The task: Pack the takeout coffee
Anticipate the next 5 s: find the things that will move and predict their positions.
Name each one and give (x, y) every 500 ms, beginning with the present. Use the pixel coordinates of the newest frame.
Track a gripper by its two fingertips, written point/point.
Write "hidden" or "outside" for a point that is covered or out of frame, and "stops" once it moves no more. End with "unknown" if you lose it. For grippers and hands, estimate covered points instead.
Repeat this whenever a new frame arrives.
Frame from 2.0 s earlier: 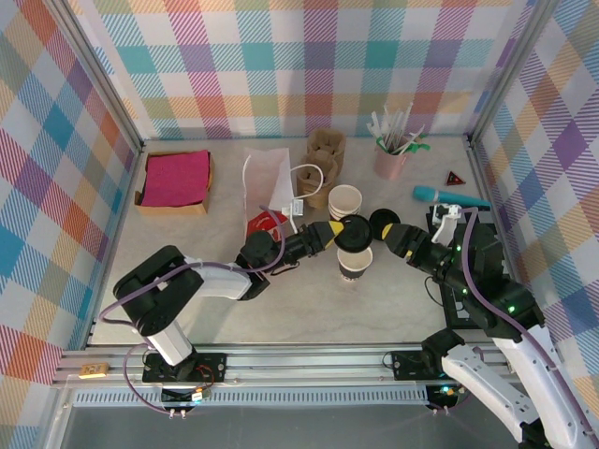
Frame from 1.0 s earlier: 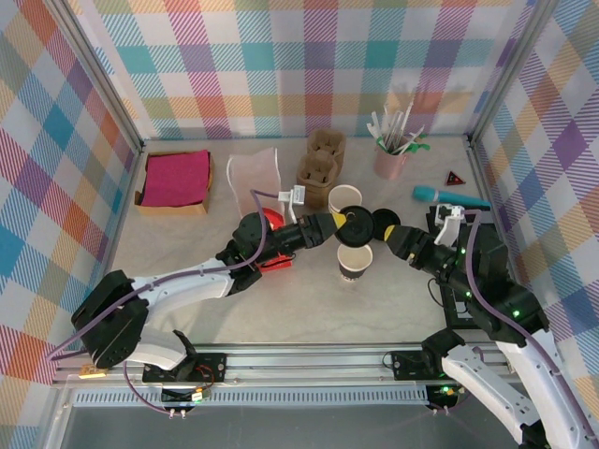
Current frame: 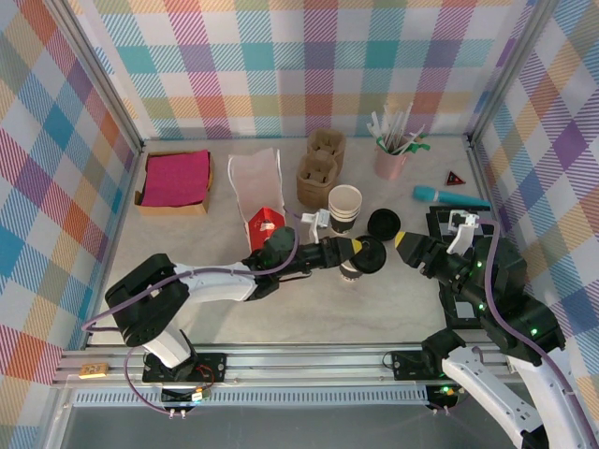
black coffee lid: (368, 254) (361, 254) (353, 253) stops
robot's left gripper: (357, 245)/(360, 245) (337, 242)/(339, 240) (341, 246)/(344, 244) (342, 247)/(344, 245) (342, 248)/(345, 246) (341, 250)/(345, 248) (339, 249)/(344, 247) (338, 251)/(344, 250) (335, 252)/(344, 250) (336, 253)/(347, 252) (338, 250)/(350, 250)

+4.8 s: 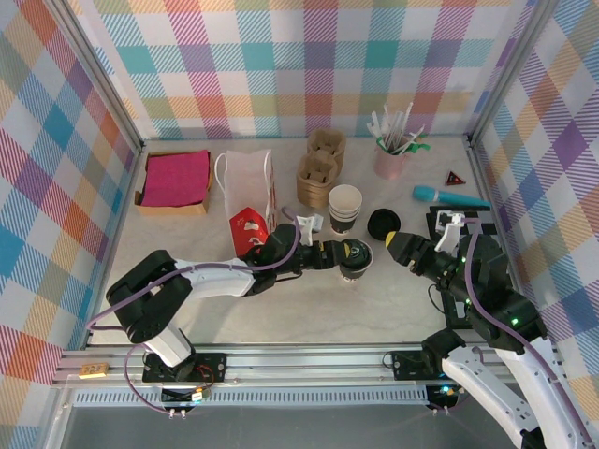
robot's right gripper: (388, 235)/(402, 239) (388, 235)/(401, 240) (387, 236)/(401, 241) (388, 238)/(401, 243) (389, 240)/(403, 246) (380, 245)/(398, 253) (376, 247)/(393, 257) stops

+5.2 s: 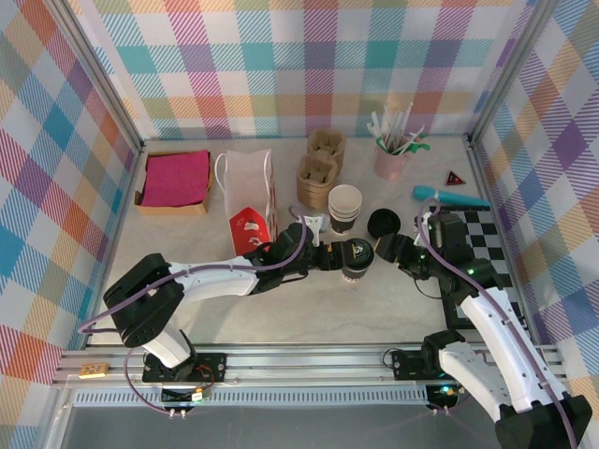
robot's left gripper: (336, 251)/(354, 251) (331, 243)/(345, 242) (330, 251)/(340, 250) (331, 252)/(339, 251) (331, 252)/(339, 251) (330, 251)/(339, 251) (330, 251)/(339, 251) (328, 253)/(338, 252) (325, 254)/(336, 254) (325, 254)/(337, 254) (325, 249)/(337, 249)
robot's right gripper: (378, 247)/(393, 257) (378, 254)/(389, 261) (373, 253)/(382, 259) (372, 252)/(378, 256) (371, 255)/(375, 258) (370, 255)/(376, 260) (369, 256)/(376, 261) (369, 260)/(377, 265) stops

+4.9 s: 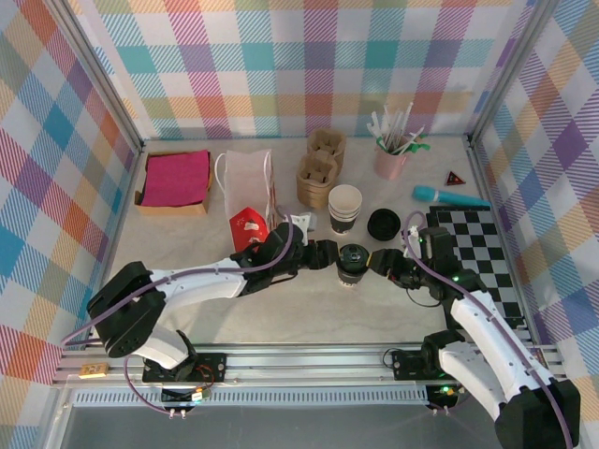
robot's left gripper: (325, 249)/(338, 248) (327, 259)/(339, 259) (328, 260)/(341, 260) (331, 251)/(343, 252) (333, 255)/(345, 255) (334, 255)/(345, 255) (333, 255)/(344, 255) (332, 255)/(343, 255) (330, 256)/(342, 256) (325, 256)/(341, 256) (322, 246)/(342, 246)
robot's right gripper: (368, 262)/(379, 268) (364, 264)/(375, 271) (363, 263)/(374, 269) (362, 258)/(374, 265) (361, 256)/(373, 263) (361, 259)/(372, 265) (360, 257)/(370, 263) (359, 256)/(369, 261) (360, 256)/(371, 263) (362, 255)/(375, 263) (363, 242)/(378, 249)

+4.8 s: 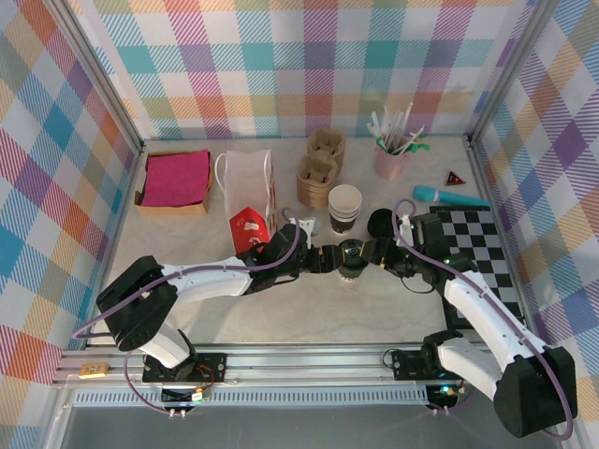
robot's left gripper: (323, 254)/(341, 254) (317, 228)/(337, 230) (258, 223)/(281, 232) (204, 213)/(236, 214) (205, 200)/(232, 195) (214, 195)/(239, 189) (215, 195)/(240, 189) (218, 194)/(241, 188) (220, 192)/(237, 188) (219, 184)/(231, 182) (220, 182)/(231, 180)
robot's right gripper: (362, 252)/(376, 259) (364, 225)/(382, 229) (347, 185)/(368, 184) (313, 166)/(332, 159) (297, 176)/(313, 166) (298, 180)/(311, 171) (300, 183)/(311, 174) (301, 181)/(306, 177) (301, 178)/(304, 175) (303, 161)/(304, 159) (302, 155)/(303, 154)

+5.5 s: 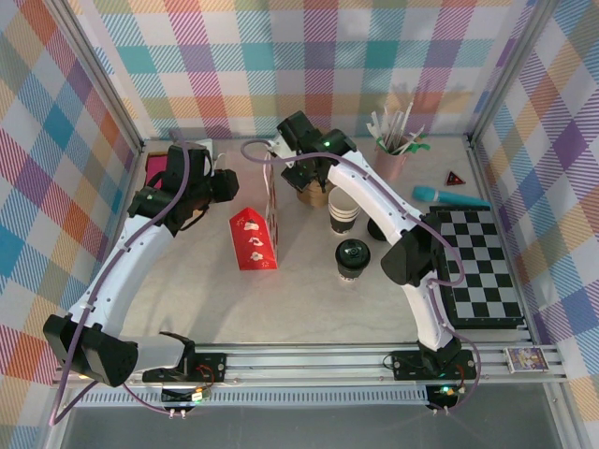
red and white paper bag: (251, 209) (251, 209) (251, 209) (251, 209) (251, 209) (251, 209) (252, 210) (247, 218) (242, 229) (243, 233) (244, 236)
brown pulp cup carrier: (321, 160) (323, 160) (323, 159) (323, 159) (318, 154) (312, 148) (291, 122) (269, 157) (273, 191) (274, 201) (275, 211)
robot's left gripper: (220, 182)/(231, 180) (220, 182)/(231, 180) (220, 182)/(231, 180) (219, 182)/(231, 179) (219, 182)/(231, 180) (224, 179)/(233, 178) (228, 178)/(229, 178) (227, 179)/(228, 179) (233, 192)/(234, 192) (234, 203)/(234, 203) (238, 205)/(238, 205)
robot's right gripper: (298, 174)/(299, 173) (296, 181)/(299, 178) (294, 183)/(305, 171) (299, 186)/(308, 174) (304, 185)/(309, 180) (306, 172)/(309, 169) (289, 151)/(292, 146) (282, 180)/(285, 173) (285, 201)/(288, 198) (282, 219)/(283, 217) (278, 211)/(279, 209)

